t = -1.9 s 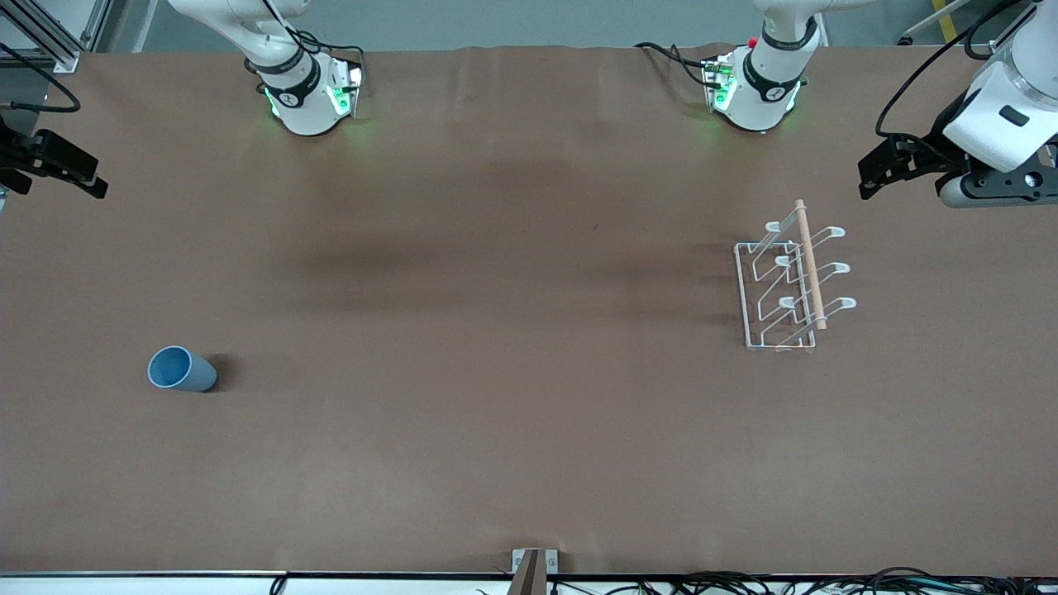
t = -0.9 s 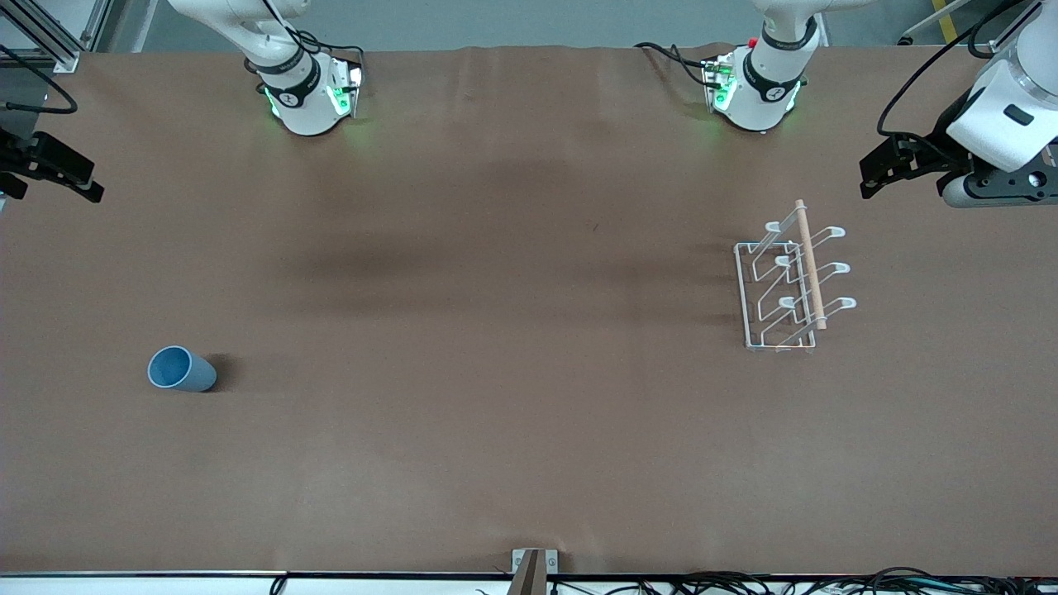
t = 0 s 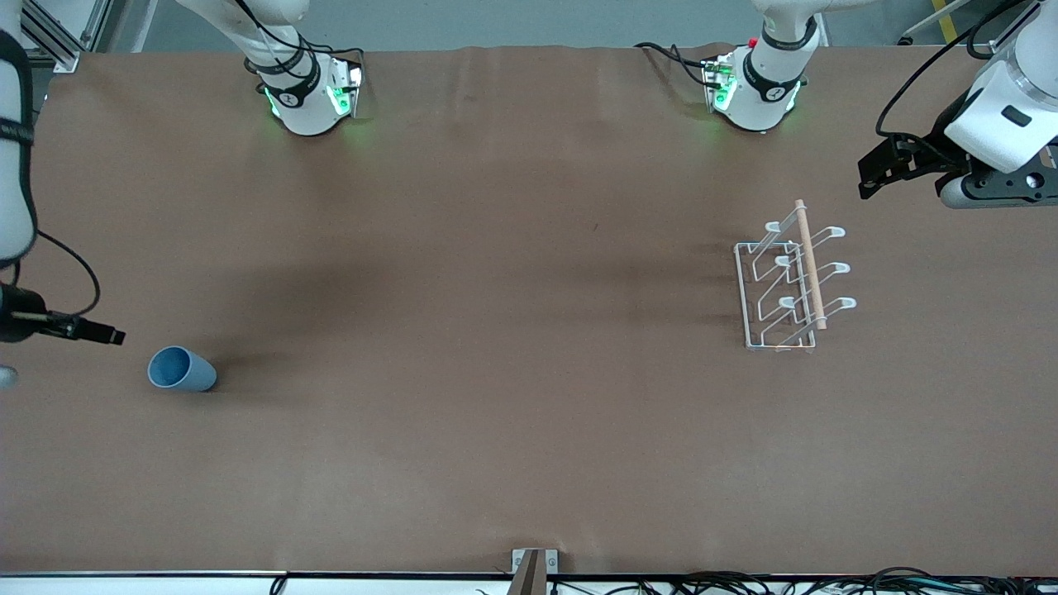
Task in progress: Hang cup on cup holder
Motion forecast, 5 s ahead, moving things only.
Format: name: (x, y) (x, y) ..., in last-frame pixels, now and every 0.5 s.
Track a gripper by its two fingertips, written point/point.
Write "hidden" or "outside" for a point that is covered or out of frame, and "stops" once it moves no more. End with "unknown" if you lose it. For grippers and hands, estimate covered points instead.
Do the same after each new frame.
blue cup: (182, 369) (182, 369) (182, 368) (186, 364) (197, 355) (250, 327) (350, 289) (449, 252) (474, 217) (486, 203) (489, 204)
robot's left gripper: (864, 194)/(934, 191) (863, 193)/(934, 191) (862, 193)/(932, 191) (862, 193)/(932, 192) (855, 195)/(924, 194) (854, 195)/(922, 194) (801, 188)/(864, 197) (674, 162)/(733, 193) (561, 150)/(610, 197) (501, 160)/(542, 210) (483, 175)/(516, 225)
robot's right gripper: (71, 326)/(118, 336) (124, 356)/(165, 365) (147, 354)/(180, 361) (166, 356)/(177, 359) (176, 355)/(178, 355) (229, 329)/(231, 329) (368, 287)/(370, 287) (443, 253)/(444, 253) (466, 217)/(467, 216) (478, 206)/(479, 205) (481, 206)/(482, 205)

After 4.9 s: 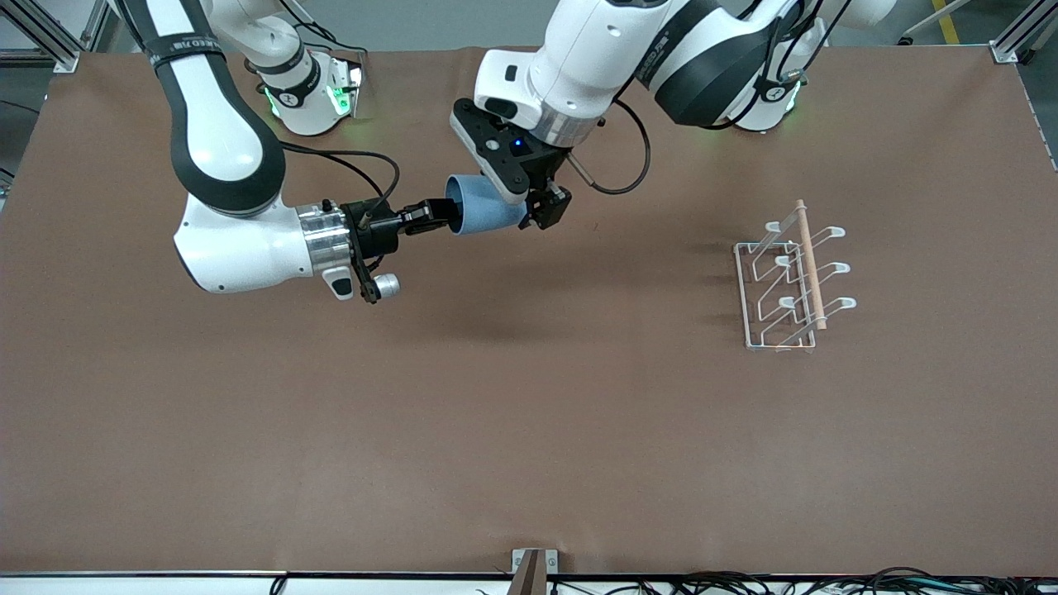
blue cup: (489, 203) (488, 208) (488, 214) (494, 226) (595, 265) (715, 276) (806, 269) (834, 262) (820, 277) (808, 288) (796, 297)
robot's left gripper: (486, 174)/(521, 224) (472, 187)/(500, 237) (475, 197)/(495, 240) (482, 207)/(503, 250) (578, 244)/(605, 284) (711, 262)/(740, 300) (797, 260)/(823, 298) (830, 244)/(853, 283) (822, 262)/(837, 302) (817, 271)/(828, 310) (812, 274)/(822, 313)
robot's right gripper: (480, 206)/(481, 205) (481, 207)/(482, 206) (481, 211)/(482, 211) (469, 212)/(478, 206) (364, 267)/(378, 265) (219, 290)/(251, 291) (52, 261)/(111, 261) (4, 197)/(73, 198) (2, 191)/(71, 192) (12, 207)/(82, 207) (14, 213)/(84, 214)

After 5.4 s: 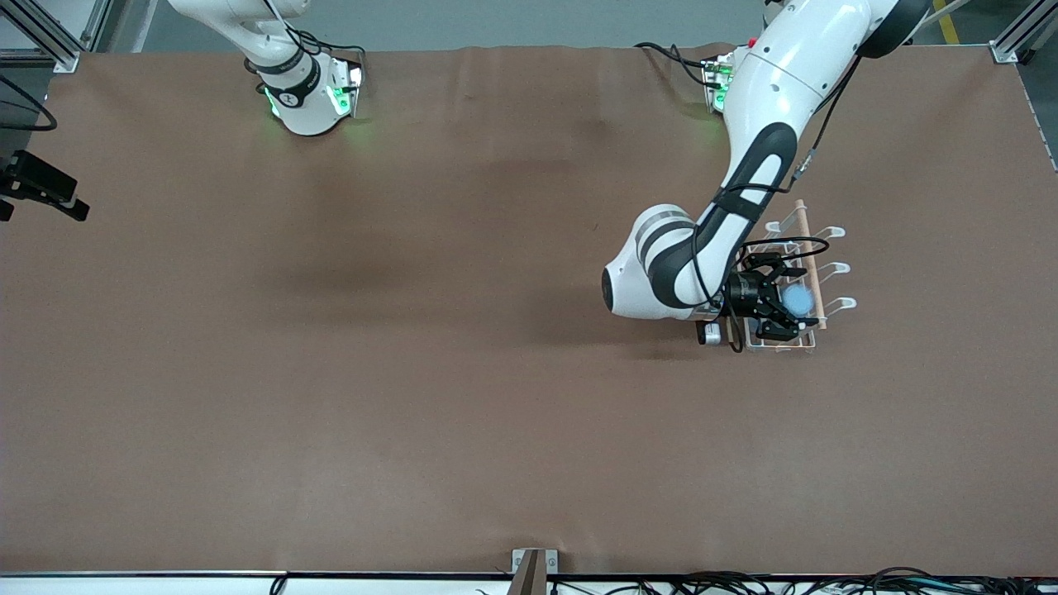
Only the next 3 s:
robot's left gripper: (807, 275)/(818, 319) (803, 275)/(817, 322) (772, 287)/(803, 333) (743, 280)/(808, 302) (803, 252)/(881, 259) (841, 230)/(914, 233) (846, 187)/(917, 186)

